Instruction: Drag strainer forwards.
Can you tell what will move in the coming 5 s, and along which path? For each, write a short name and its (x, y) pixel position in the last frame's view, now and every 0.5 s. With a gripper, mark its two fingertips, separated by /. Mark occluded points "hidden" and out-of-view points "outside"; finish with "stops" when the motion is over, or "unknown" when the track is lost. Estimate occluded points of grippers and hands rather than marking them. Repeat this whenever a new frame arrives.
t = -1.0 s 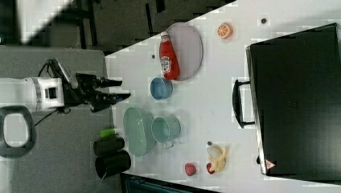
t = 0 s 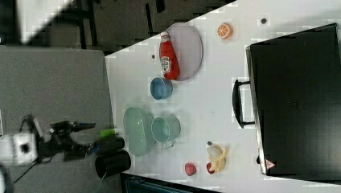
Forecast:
green oval strainer: (139, 132) (139, 132) (139, 132) (139, 132) (139, 129) (139, 126) (138, 122) (138, 114) (137, 103) (136, 95) (135, 88)
robot gripper: (95, 125)/(100, 147) (110, 123)/(114, 142) (124, 120)/(128, 138) (138, 117)/(143, 133) (139, 112)/(143, 128) (139, 107)/(143, 123) (138, 101)/(142, 118) (138, 94)/(141, 110) (135, 83)/(138, 99) (132, 73)/(135, 90) (127, 64)/(131, 82)

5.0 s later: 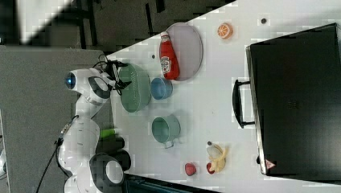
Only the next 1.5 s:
robot gripper: (128, 65)/(132, 82) (116, 64)/(120, 82) (104, 63)/(109, 83) (93, 63)/(100, 84)

